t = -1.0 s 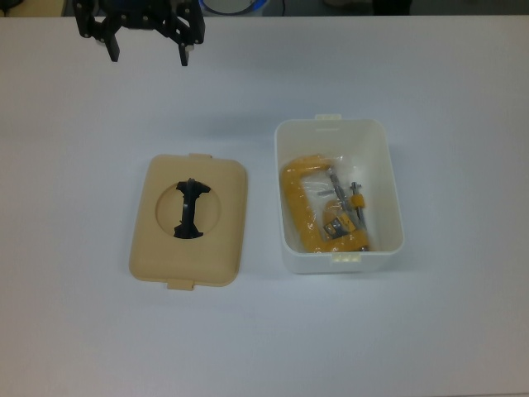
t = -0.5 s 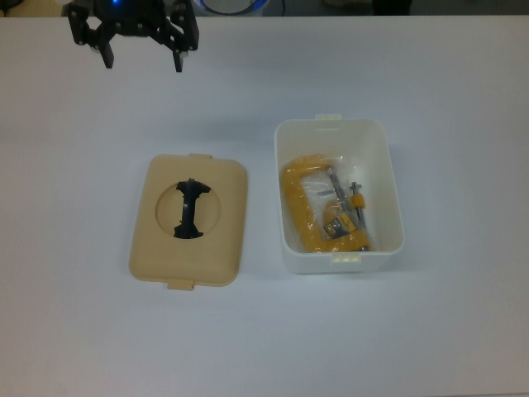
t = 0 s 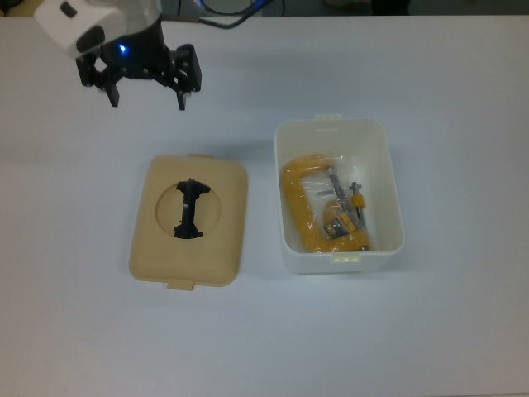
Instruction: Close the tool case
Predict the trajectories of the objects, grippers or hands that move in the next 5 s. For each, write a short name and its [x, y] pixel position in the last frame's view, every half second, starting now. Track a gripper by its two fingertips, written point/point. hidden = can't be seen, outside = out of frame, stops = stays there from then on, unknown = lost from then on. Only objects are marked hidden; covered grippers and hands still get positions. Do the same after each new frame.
beige lid with black handle: [188, 220] [188, 220] [188, 220] [188, 220] [188, 220] [183, 221] [162, 189] [161, 165] [227, 166] [270, 168] [303, 170]
gripper: [116, 99]/[178, 103] [123, 139]/[181, 142] [150, 183]/[204, 190] [162, 193]/[212, 203] [175, 198]/[199, 203] [183, 201]/[189, 202] [158, 170]/[165, 171] [152, 134]/[159, 134] [220, 136]/[227, 136] [267, 138]/[274, 139] [302, 142]/[308, 142]

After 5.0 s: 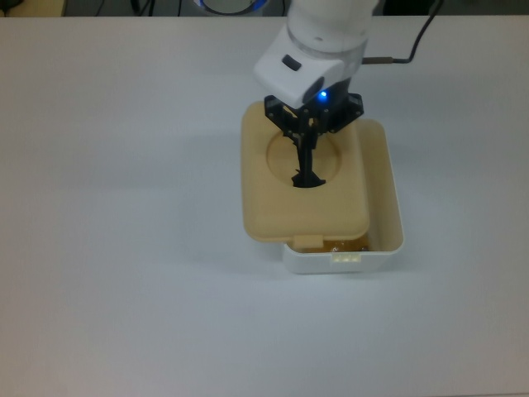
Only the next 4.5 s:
beige lid with black handle: [303, 170] [332, 179] stops
gripper: [302, 142]/[308, 142] [332, 149]/[338, 148] [327, 154]/[349, 153] [318, 148]/[371, 148] [283, 123]/[342, 124] [194, 77]/[258, 79] [137, 72]/[200, 79] [115, 51]/[179, 60] [115, 56]/[178, 64] [109, 64]/[170, 71]

